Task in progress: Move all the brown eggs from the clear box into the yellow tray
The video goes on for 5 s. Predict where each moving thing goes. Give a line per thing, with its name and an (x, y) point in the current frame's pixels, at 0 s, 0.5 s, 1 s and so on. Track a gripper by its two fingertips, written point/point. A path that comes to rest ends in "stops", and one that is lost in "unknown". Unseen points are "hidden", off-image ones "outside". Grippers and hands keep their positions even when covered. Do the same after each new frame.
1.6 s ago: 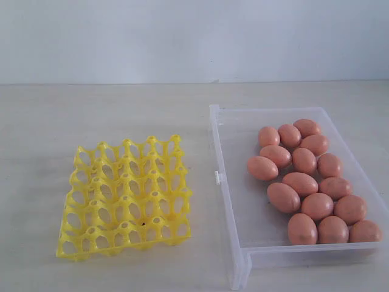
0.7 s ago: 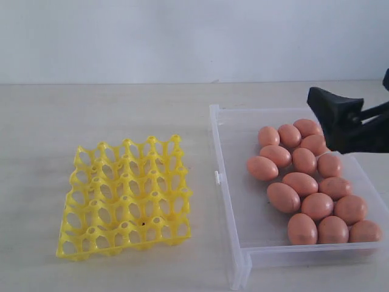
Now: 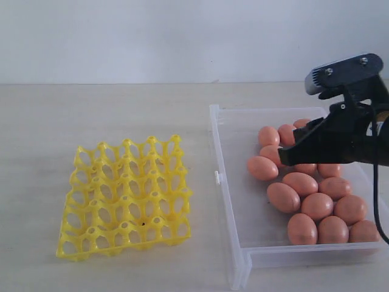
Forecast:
brown egg: (263, 168) (263, 168) (263, 168) (263, 168) (263, 168) (263, 168) (263, 169) (263, 168) (258, 156) (252, 130) (225, 101)
brown egg: (275, 156) hidden hidden (275, 156) (275, 156) hidden hidden hidden (277, 156) (279, 158) (281, 162)
robot's right gripper: (297, 136)/(306, 133) (267, 124)/(302, 112) (262, 158)/(290, 141) (249, 168)/(270, 148) (246, 173)/(262, 151) (255, 179)/(269, 156) (251, 172)/(267, 150) (252, 183)/(268, 162) (241, 161)/(255, 149) (251, 130)/(271, 124) (212, 115)/(231, 107)

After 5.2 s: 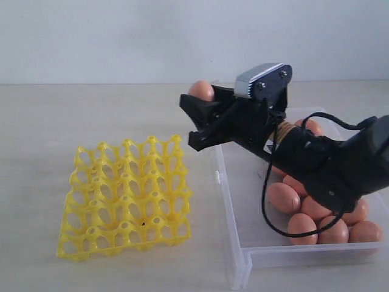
brown egg: (201, 94) (130, 107) (76, 120) (87, 135) (87, 141) (86, 147) (87, 147) hidden (82, 152) stops
robot's right gripper: (180, 100)/(199, 90) (87, 124)/(108, 116) (59, 129)/(82, 124) (71, 138)/(94, 136) (72, 145)/(95, 143) (71, 151)/(94, 148) (71, 152)/(94, 149) (67, 151)/(93, 146) (77, 145)/(90, 141) (66, 143)/(66, 143) (81, 173)/(81, 173)

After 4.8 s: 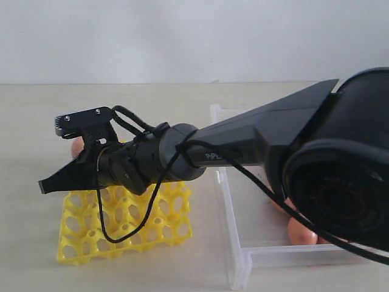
brown egg: hidden hidden hidden (282, 162) (281, 161) (280, 159) (278, 157) (267, 126) (228, 117) (140, 113) (99, 126)
robot's right gripper: (79, 173)/(79, 173) (59, 115)/(59, 115) (199, 128)/(199, 128) (294, 135)/(302, 134) (262, 125)/(289, 123) (265, 161)/(291, 158) (260, 155)/(280, 151) (254, 121)/(274, 117) (219, 113)/(237, 107) (123, 114)/(141, 105) (83, 127)/(103, 119)

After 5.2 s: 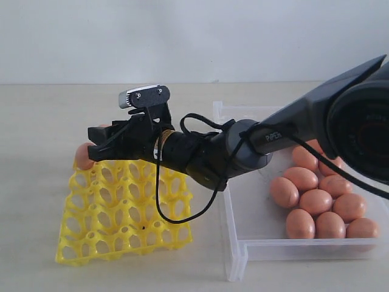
brown egg: (88, 156) (88, 156) (85, 156) (84, 156) (87, 151) (87, 152) (88, 153) (88, 153) (94, 150) stops
brown egg: (106, 136) hidden hidden (112, 152) hidden hidden (115, 150) (115, 147) hidden (122, 145) (122, 145)
yellow egg tray: (126, 201) (126, 201) (126, 201) (127, 200) (127, 197) (127, 197) (126, 198) (126, 198) (132, 193) stops
robot's right gripper: (92, 134)/(113, 128) (100, 135)/(121, 131) (90, 135)/(112, 132) (96, 145)/(117, 142) (91, 145)/(122, 138) (109, 135)/(129, 130) (120, 140)/(120, 140) (116, 145)/(116, 145) (115, 150)/(115, 150) (275, 100)/(275, 100) (271, 133)/(294, 128)

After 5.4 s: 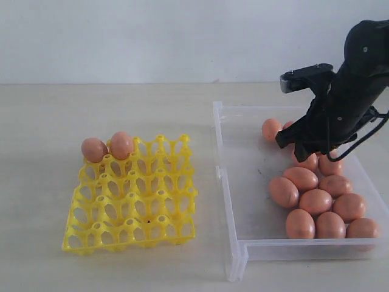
brown egg: (305, 158) (303, 158) (306, 162) (311, 166) (300, 163) (288, 152) (304, 152) (308, 154) (307, 155) (306, 157) (299, 144)
brown egg: (272, 130) (272, 130) (273, 130) (275, 130) (277, 130) hidden (249, 137) (270, 145) (281, 145) (281, 143) (273, 138)
robot's right gripper: (297, 157)/(318, 150) (288, 151)/(308, 145) (289, 156)/(307, 147) (295, 164)/(313, 155) (298, 170)/(316, 162) (265, 140)/(267, 140) (274, 158)/(302, 152) (291, 145)/(316, 132) (287, 150)/(314, 141) (291, 158)/(317, 151) (274, 140)/(294, 136)

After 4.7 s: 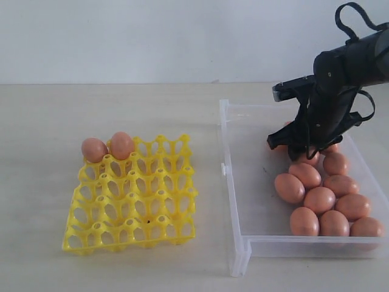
brown egg: (306, 157) (294, 135) (255, 116) (164, 106) (141, 126) (146, 132) (150, 133) (147, 139) (146, 144) (148, 146) (148, 146)
brown egg: (280, 143) (269, 135) (264, 129) (270, 130) hidden hidden hidden hidden hidden hidden (276, 132)
robot's right gripper: (293, 156)/(314, 150) (269, 129)/(289, 126) (241, 118)/(259, 109) (149, 111)/(167, 100) (123, 125)/(140, 115) (135, 136)/(152, 126) (139, 135)/(156, 127) (134, 141)/(151, 132) (134, 144)/(152, 135) (129, 127)/(154, 113) (228, 101)/(257, 85)

